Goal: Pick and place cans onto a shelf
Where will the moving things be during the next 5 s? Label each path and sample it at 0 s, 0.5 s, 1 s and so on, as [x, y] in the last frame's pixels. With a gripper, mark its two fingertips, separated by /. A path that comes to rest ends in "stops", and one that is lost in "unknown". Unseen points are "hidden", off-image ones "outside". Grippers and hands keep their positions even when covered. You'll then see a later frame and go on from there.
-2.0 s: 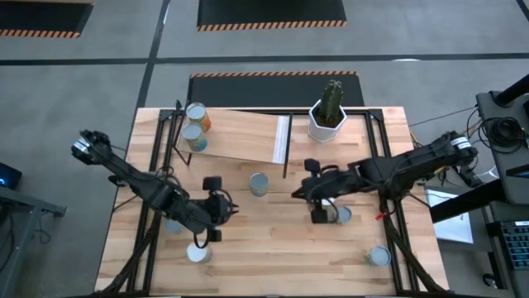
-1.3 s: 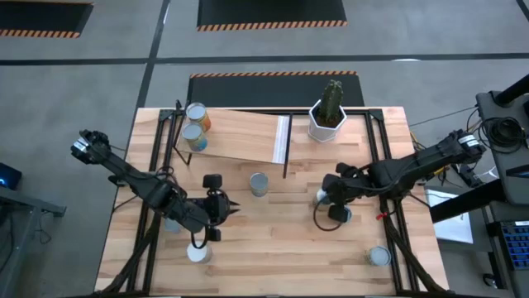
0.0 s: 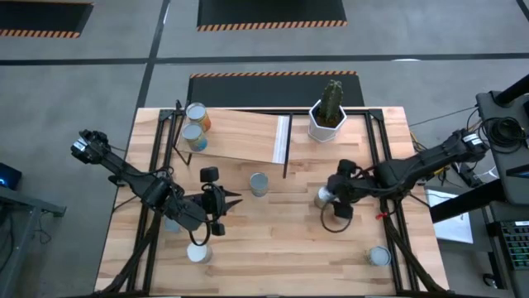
green-labelled can: [324, 198] [325, 198] [325, 198] [324, 199] [321, 200] [306, 195] [273, 161] [243, 131] [231, 115] stops
robot's left gripper: [242, 195]/[242, 198] [242, 196]/[243, 199] [243, 196]/[243, 199] [243, 195]/[243, 198] [240, 186]/[241, 189] [224, 171]/[225, 174] [211, 155]/[212, 158] [201, 148]/[202, 151] stops
robot's right gripper: [328, 202]/[330, 182] [333, 204]/[335, 185] [326, 210]/[327, 191] [323, 211]/[325, 192] [320, 210]/[322, 195] [307, 210]/[308, 193] [271, 184]/[274, 165] [240, 134]/[244, 119] [227, 121]/[231, 106] stops

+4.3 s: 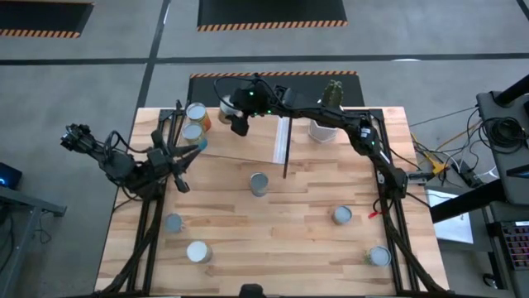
green-labelled can: [228, 110] [229, 113] [230, 117] [227, 116] [225, 115] [224, 115] [221, 112] [219, 111] [217, 110] stops
robot's right gripper: [227, 116]/[232, 101] [227, 121]/[233, 104] [233, 120]/[239, 103] [241, 128]/[243, 117] [235, 114]/[235, 114] [234, 121]/[234, 121] [229, 116]/[229, 116] [228, 112]/[228, 112] [228, 109]/[228, 109] [226, 107]/[226, 107] [224, 106]/[224, 106]

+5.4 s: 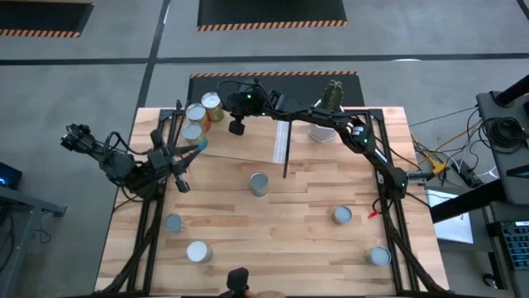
robot's left gripper: [199, 146]/[200, 149] [199, 146]/[200, 149] [199, 146]/[200, 149] [199, 146]/[200, 149] [201, 145]/[202, 146] [214, 113]/[214, 113] [207, 94]/[207, 94] [210, 97]/[210, 97] [207, 96]/[207, 96] stops
robot's right gripper: [223, 107]/[223, 107] [220, 107]/[220, 107] [223, 105]/[223, 105] [219, 102]/[219, 102] [235, 112]/[235, 112] [251, 141]/[251, 141] [264, 155]/[264, 155] [265, 158]/[265, 158] stops

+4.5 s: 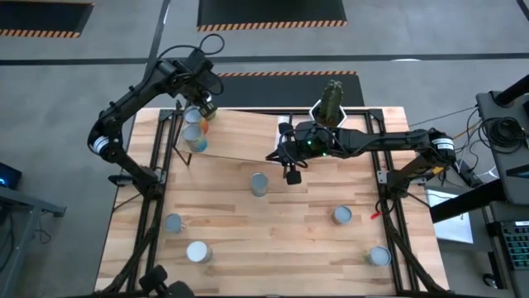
robot's left gripper: [204, 98]/[204, 98] [203, 95]/[203, 95] [182, 102]/[182, 102] [182, 114]/[182, 114] [182, 111]/[182, 111] [183, 112]/[183, 112] [184, 112]/[184, 112] [187, 112]/[187, 112] [182, 111]/[182, 111] [184, 114]/[184, 114] [187, 114]/[187, 114]

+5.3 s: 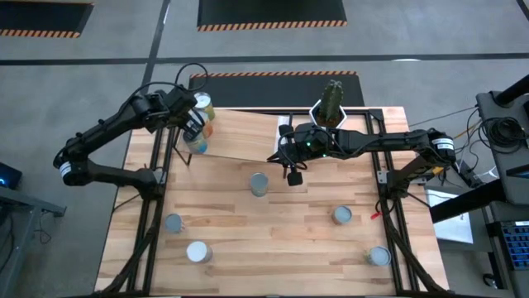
short silver can: [341, 215] [341, 215] [341, 215] [341, 215] hidden [341, 215] [341, 215] [341, 215] [341, 215] hidden [279, 194]
robot's left gripper: [187, 114]/[187, 114] [194, 116]/[194, 116] [212, 135]/[212, 135] [222, 161]/[222, 161] [227, 165]/[227, 165] [227, 165]/[227, 165] [227, 159]/[227, 159] [226, 156]/[226, 156] [226, 156]/[226, 156] [223, 152]/[223, 152] [213, 147]/[213, 147]
robot's right gripper: [267, 160]/[267, 160] [267, 161]/[267, 161] [270, 169]/[270, 169] [292, 197]/[292, 197] [328, 220]/[328, 220] [342, 215]/[342, 215] [342, 217]/[344, 205] [344, 226]/[345, 206] [343, 226]/[345, 210] [332, 225]/[336, 209] [292, 207]/[295, 190]

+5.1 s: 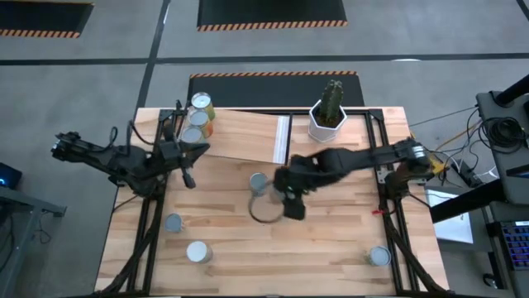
short silver can: [279, 194] [250, 153] [247, 149] stops
robot's left gripper: [210, 145]/[210, 145] [204, 143]/[204, 143] [204, 143]/[204, 143] [204, 144]/[204, 144] [207, 144]/[207, 144] [216, 124]/[216, 124] [215, 121]/[215, 121] stops
robot's right gripper: [283, 201]/[286, 185] [253, 163]/[256, 148] [251, 155]/[253, 140] [249, 153]/[251, 136] [253, 154]/[254, 137] [266, 177]/[263, 161] [280, 180]/[278, 166] [290, 178]/[288, 165] stops

